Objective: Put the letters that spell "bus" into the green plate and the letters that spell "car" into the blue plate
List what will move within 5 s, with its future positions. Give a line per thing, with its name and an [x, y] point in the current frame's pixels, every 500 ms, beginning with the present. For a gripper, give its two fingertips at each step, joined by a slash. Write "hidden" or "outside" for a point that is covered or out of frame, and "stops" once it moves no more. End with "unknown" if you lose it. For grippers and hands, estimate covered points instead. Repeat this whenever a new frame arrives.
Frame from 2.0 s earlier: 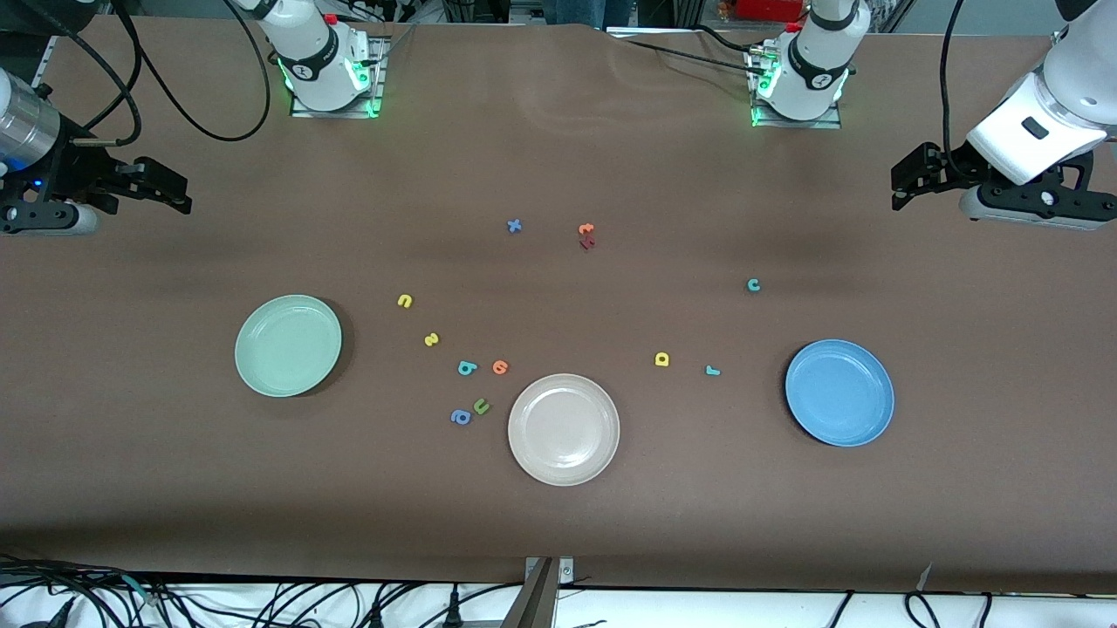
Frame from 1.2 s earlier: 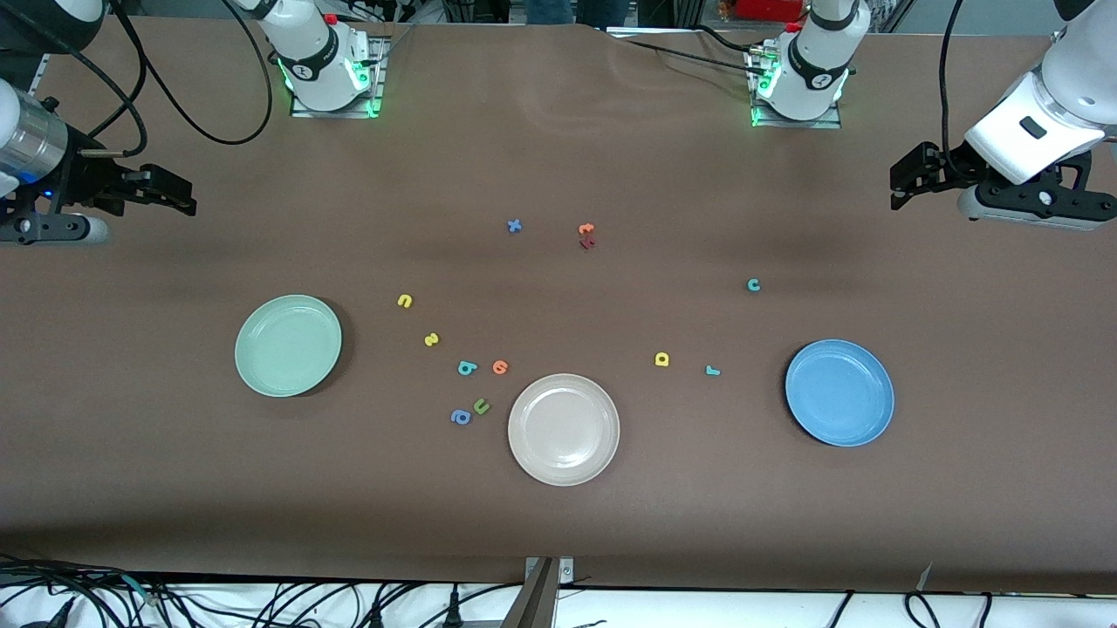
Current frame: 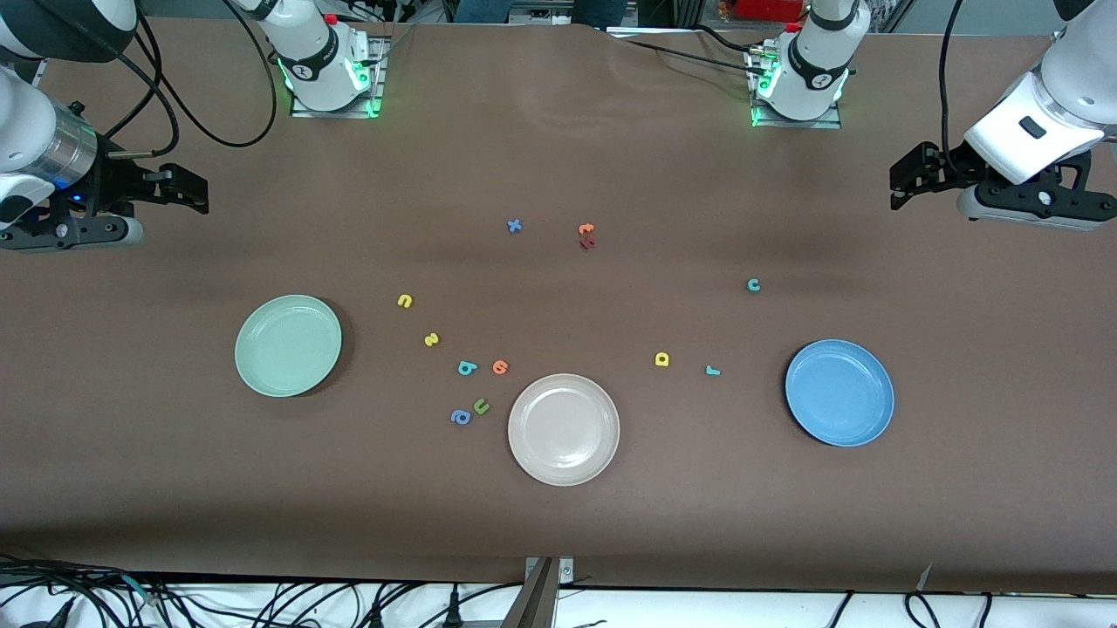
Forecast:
robot's left gripper: [896, 203]/[966, 212] [896, 203]/[966, 212] [896, 203]/[966, 212] [895, 202]/[966, 212] [895, 201]/[965, 211] [894, 200]/[964, 210] [849, 172]/[905, 203] [812, 208]/[842, 257] [758, 239]/[768, 285] [755, 255]/[757, 296] [753, 266]/[754, 296]
robot's right gripper: [135, 213]/[203, 208] [135, 213]/[203, 208] [135, 213]/[203, 208] [135, 213]/[203, 208] [135, 212]/[203, 207] [135, 212]/[203, 207] [137, 212]/[204, 206] [201, 235]/[265, 233] [301, 259]/[352, 268] [341, 281]/[383, 296] [384, 276]/[423, 294]

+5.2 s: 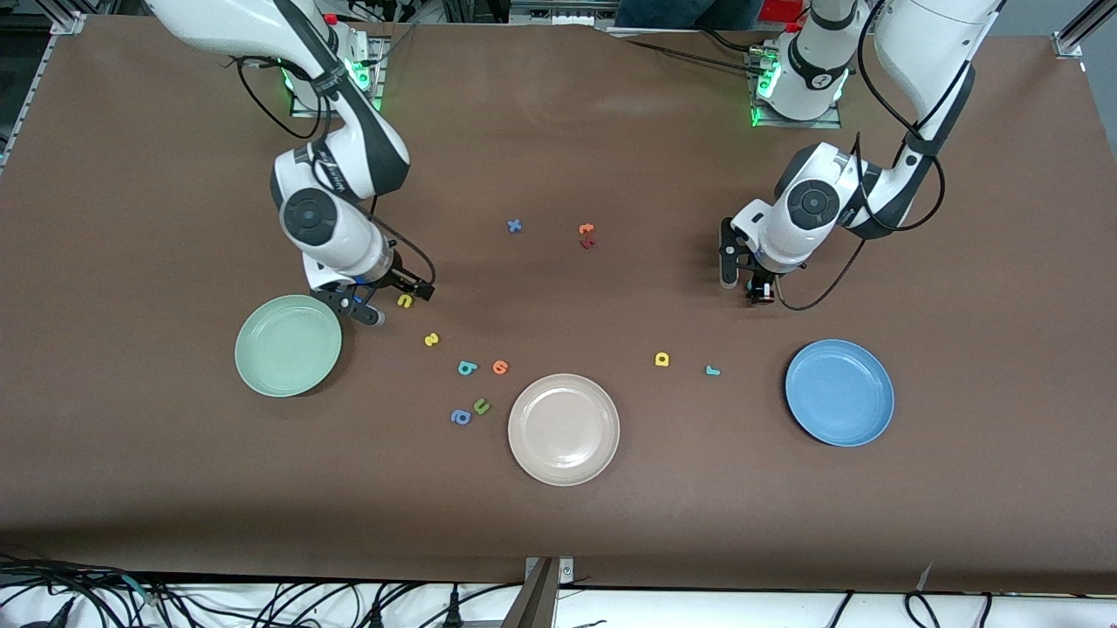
yellow letter u: [405, 300] hidden hidden hidden hidden hidden hidden hidden hidden [305, 330] hidden
robot's left gripper: [752, 268]/[753, 296] [752, 281]/[752, 293] [783, 305]/[785, 318] [838, 353]/[842, 369] [819, 348]/[833, 393] [753, 331]/[779, 373] [717, 327]/[741, 367] [721, 338]/[738, 379] [709, 351]/[720, 381] [707, 364]/[710, 373] [717, 368]/[720, 376]
robot's right gripper: [383, 275]/[423, 294] [373, 281]/[411, 302] [386, 292]/[415, 310] [393, 292]/[420, 307] [391, 296]/[416, 310] [396, 299]/[414, 310] [399, 303]/[410, 309] [341, 307]/[355, 308] [274, 322]/[288, 320] [281, 329]/[299, 326] [268, 328]/[315, 326]

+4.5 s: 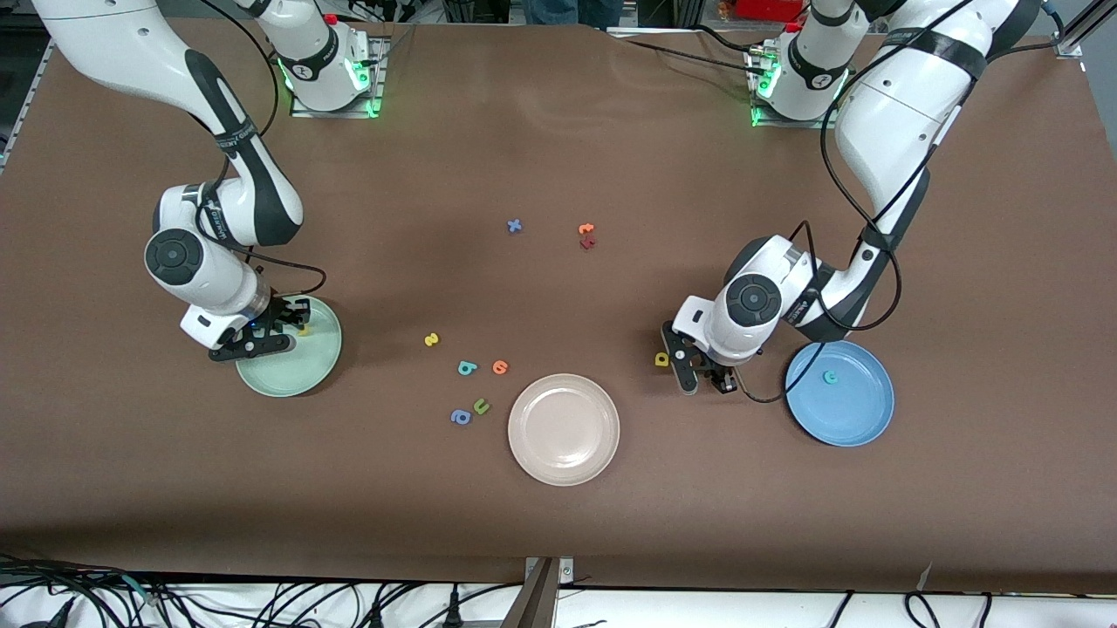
robot's left gripper: [707, 364]/[710, 373] [716, 368]/[719, 376] [813, 377]/[817, 386] [808, 362]/[823, 396] [721, 336]/[750, 375] [655, 319]/[696, 338] [648, 345]/[683, 359] [650, 350]/[667, 358] [666, 356]/[679, 361] [756, 357]/[770, 363] [799, 360]/[827, 374]
robot's right gripper: [281, 329]/[299, 326] [267, 329]/[314, 325] [341, 315]/[387, 320] [389, 322]/[434, 325] [392, 345]/[438, 330] [396, 356]/[436, 340] [403, 354]/[442, 339] [410, 351]/[445, 338] [416, 350]/[441, 340] [423, 349]/[435, 345] [378, 352]/[391, 346]

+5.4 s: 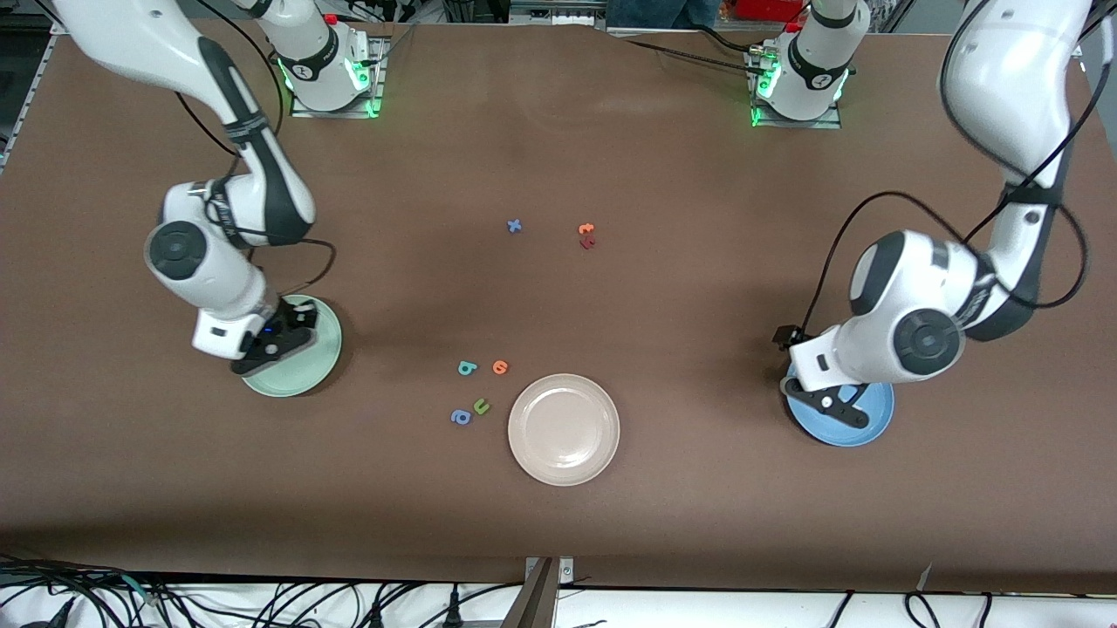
robot's left gripper: [785, 344]/[832, 367] [837, 288]/[901, 309] [880, 200]/[951, 210] [872, 194]/[941, 203] [887, 221]/[956, 225] stops
robot's right gripper: [293, 346]/[307, 340] [256, 344]/[269, 338] [254, 348]/[274, 338] [304, 345]/[351, 333] [413, 320]/[459, 318] [424, 363]/[470, 356] [420, 383]/[462, 358] [434, 387]/[462, 350] [455, 381]/[478, 344] [453, 383]/[474, 352] [453, 389]/[474, 360]

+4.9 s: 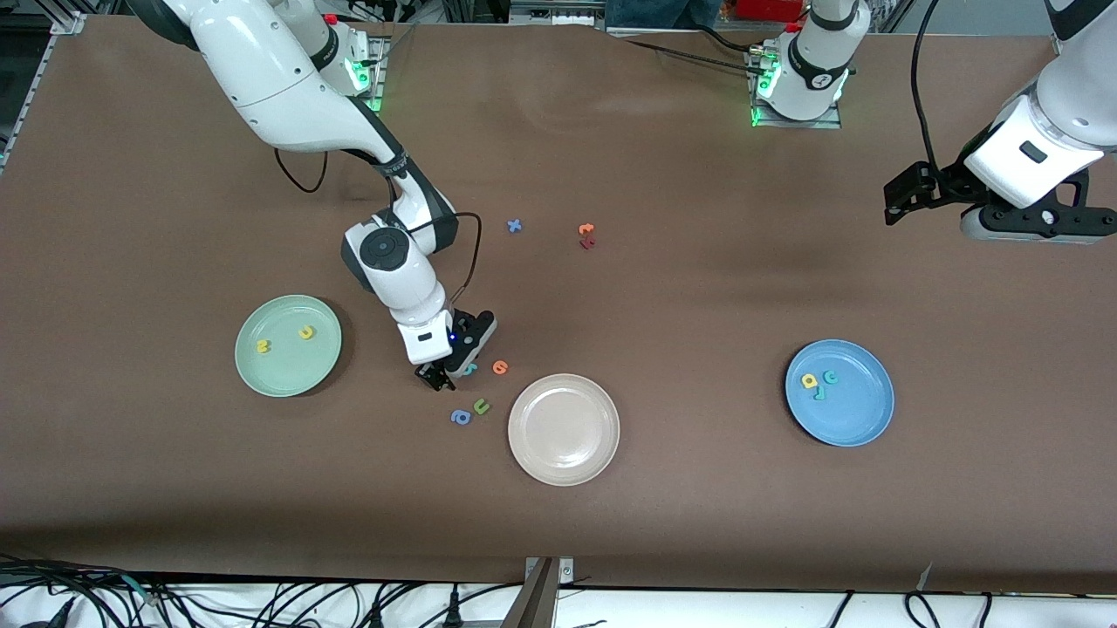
teal letter b: [466, 368] [466, 368] [467, 370] [468, 373] hidden hidden hidden [304, 342] stops
robot's right gripper: [451, 388]/[473, 359] [458, 386]/[475, 365] [464, 385]/[473, 373] [464, 388]/[472, 377] [437, 389]/[447, 378] [324, 369]/[335, 358] [284, 351]/[295, 341] [259, 361]/[291, 334] [188, 317]/[242, 287] [138, 239]/[205, 218] [140, 217]/[206, 204]

